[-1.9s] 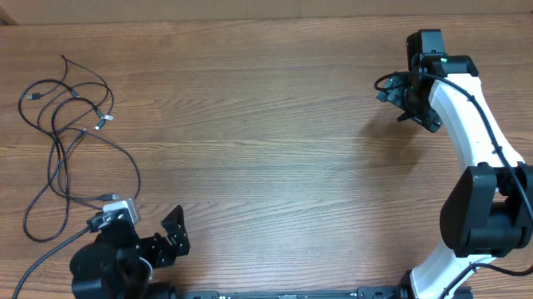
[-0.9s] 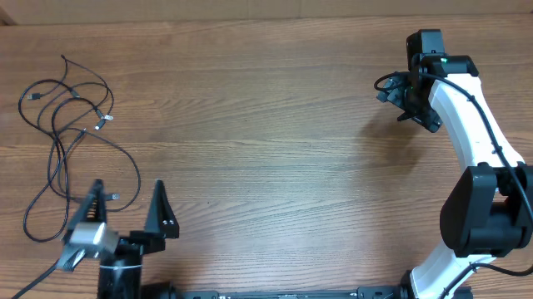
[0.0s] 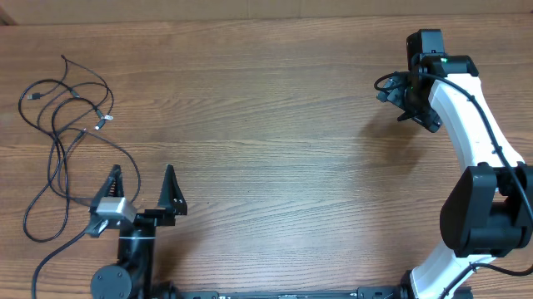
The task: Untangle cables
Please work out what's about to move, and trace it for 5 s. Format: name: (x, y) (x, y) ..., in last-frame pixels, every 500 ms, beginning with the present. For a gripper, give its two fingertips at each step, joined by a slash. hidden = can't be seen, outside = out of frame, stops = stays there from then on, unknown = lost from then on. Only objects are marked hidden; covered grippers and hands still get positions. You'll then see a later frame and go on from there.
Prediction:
robot's left gripper: (120, 166)/(167, 164) (146, 173)/(187, 172) (149, 175)/(190, 174) (149, 175)/(189, 174) (149, 175)/(189, 174) (134, 179)/(176, 172) stops

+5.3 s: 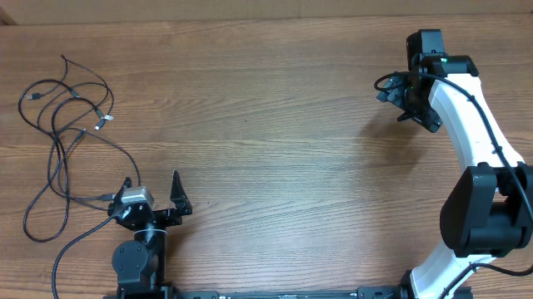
robot's right gripper: (390, 100)/(425, 121) (390, 100)/(425, 121) (403, 82)/(440, 107) (433, 66)/(473, 97) (489, 88)/(531, 124) (475, 109)/(518, 144) (461, 147)/(507, 182) (482, 184)/(527, 218) (477, 224)/(524, 259) (456, 225)/(502, 259) (456, 248)/(497, 278)

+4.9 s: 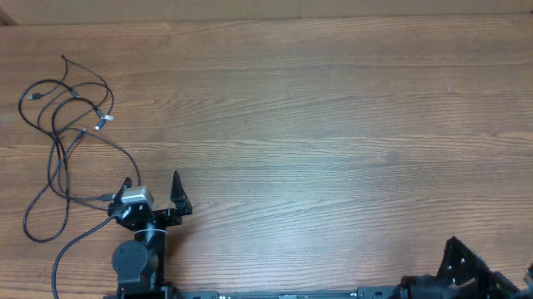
robot's right gripper: (455, 243)/(496, 274) (462, 264)/(501, 290) (464, 274)/(502, 297) (466, 282)/outside (497, 256)/(530, 268) (498, 190)/(527, 197) (464, 159)/(493, 166) (429, 155)/(456, 169) (414, 161)/(441, 176) (406, 161)/(433, 175) (400, 162)/(428, 174)

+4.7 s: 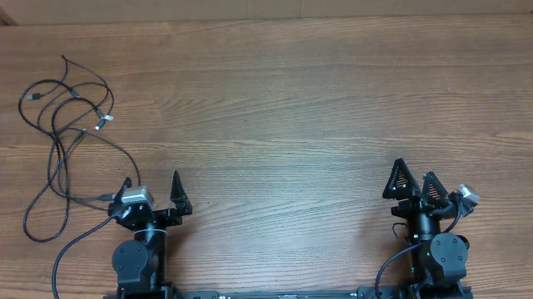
robot's right gripper: (400, 162)/(428, 174) (400, 162)/(428, 174) (396, 164)/(429, 173) (379, 171)/(424, 167) stops

